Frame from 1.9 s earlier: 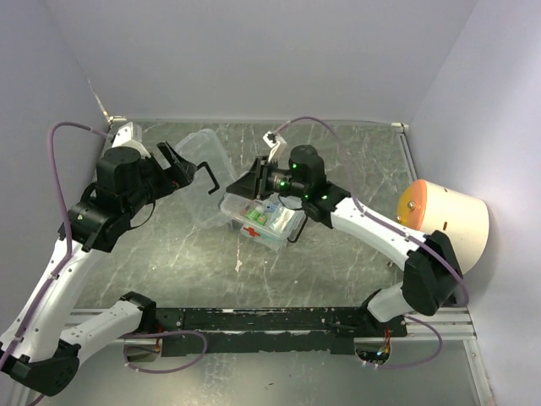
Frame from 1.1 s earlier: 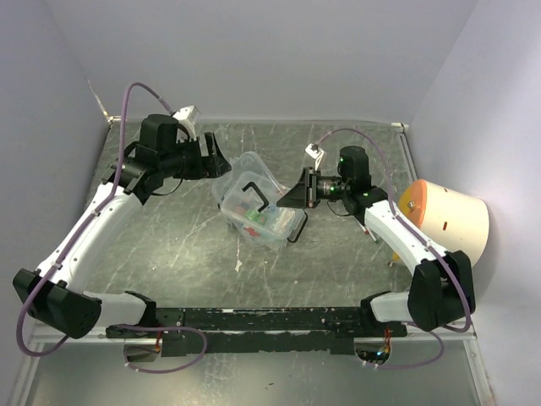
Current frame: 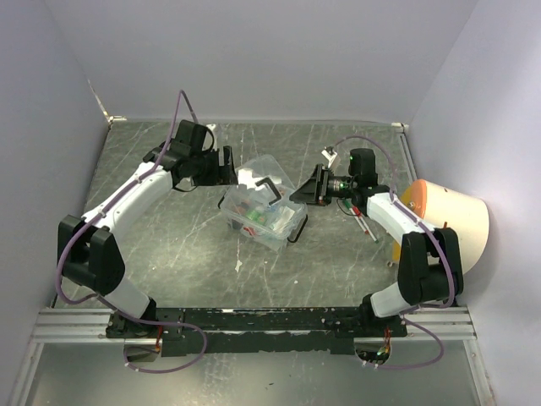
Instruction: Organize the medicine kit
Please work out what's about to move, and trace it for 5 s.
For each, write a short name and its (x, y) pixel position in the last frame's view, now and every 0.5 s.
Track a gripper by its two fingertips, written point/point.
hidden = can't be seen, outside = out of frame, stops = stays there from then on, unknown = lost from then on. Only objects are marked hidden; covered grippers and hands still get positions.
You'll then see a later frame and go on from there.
clear plastic lid with black handle: (264, 195) (265, 198) (265, 198) (265, 198) (265, 198) (264, 199) (264, 203) (264, 204) (264, 204) (256, 202) (250, 201)
clear medicine box with red cross: (263, 217) (263, 217) (263, 217) (263, 217) (263, 217) (263, 217) (263, 217) (263, 217) (263, 217) (256, 215) (250, 213)
robot's left gripper: (215, 183)/(237, 182) (216, 188)/(237, 187) (216, 188)/(238, 187) (216, 172)/(240, 172) (229, 170)/(248, 172) (224, 185)/(237, 186) (222, 198)/(235, 199) (222, 198)/(235, 198) (222, 203)/(232, 203) (217, 208)/(227, 206) (206, 216)/(221, 211)
robot's right gripper: (291, 197)/(294, 200) (294, 193)/(302, 196) (305, 187)/(319, 191) (303, 202)/(317, 209) (295, 208)/(305, 216) (298, 204)/(304, 209) (300, 199)/(306, 203) (300, 201)/(309, 207) (300, 205)/(304, 208) (293, 196)/(297, 198) (283, 188)/(288, 190)

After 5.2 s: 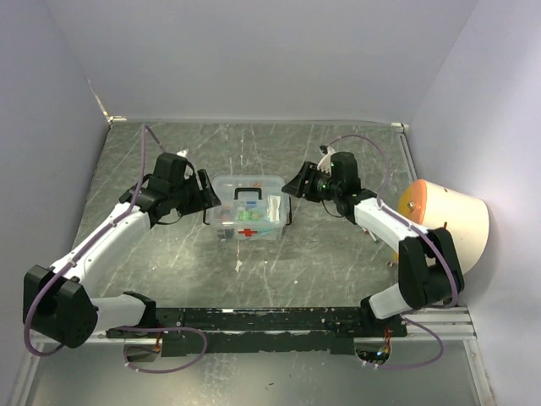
robot's left gripper: (201, 208)/(220, 202) (198, 196)/(223, 194) (212, 193)/(240, 198) stops
robot's right gripper: (283, 188)/(294, 191) (302, 197)/(314, 203) (292, 215)/(301, 222) (287, 213)/(292, 218) (287, 216)/(289, 218) (291, 207)/(293, 209) (291, 206)/(294, 209) (286, 204)/(290, 208) (282, 203)/(289, 207) (282, 204)/(288, 206) (283, 202)/(286, 203)

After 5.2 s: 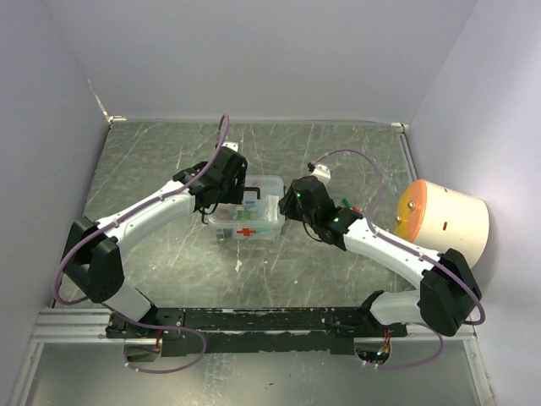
robot's left gripper: (214, 193)/(238, 197) (198, 182)/(227, 179) (185, 202)/(201, 185) (203, 212)/(208, 192) (201, 206)/(206, 190) (198, 213)/(208, 198) (201, 213)/(210, 196) (202, 212)/(210, 198) (206, 212)/(215, 202) (204, 214)/(213, 209) (207, 212)/(213, 209)
robot's right gripper: (280, 202)/(287, 204) (267, 184)/(289, 187) (259, 187)/(282, 186) (260, 189)/(281, 189) (258, 192)/(278, 193) (254, 195)/(275, 195) (253, 195)/(272, 195) (251, 194)/(270, 194) (250, 193)/(269, 192) (247, 191)/(265, 191) (247, 191)/(265, 191)

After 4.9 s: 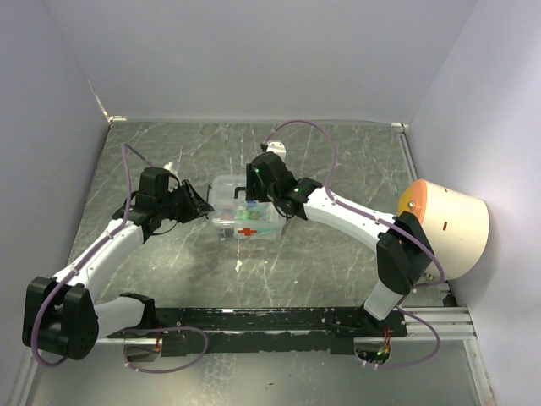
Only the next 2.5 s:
robot's left gripper: (206, 212)/(213, 209) (206, 212)/(215, 208) (199, 211)/(218, 206) (188, 201)/(212, 196) (141, 183)/(172, 181) (102, 194)/(137, 189)
robot's right gripper: (247, 191)/(265, 191) (247, 191)/(264, 190) (263, 185)/(285, 186) (283, 197)/(305, 200) (331, 184)/(364, 191) (365, 187)/(401, 197)

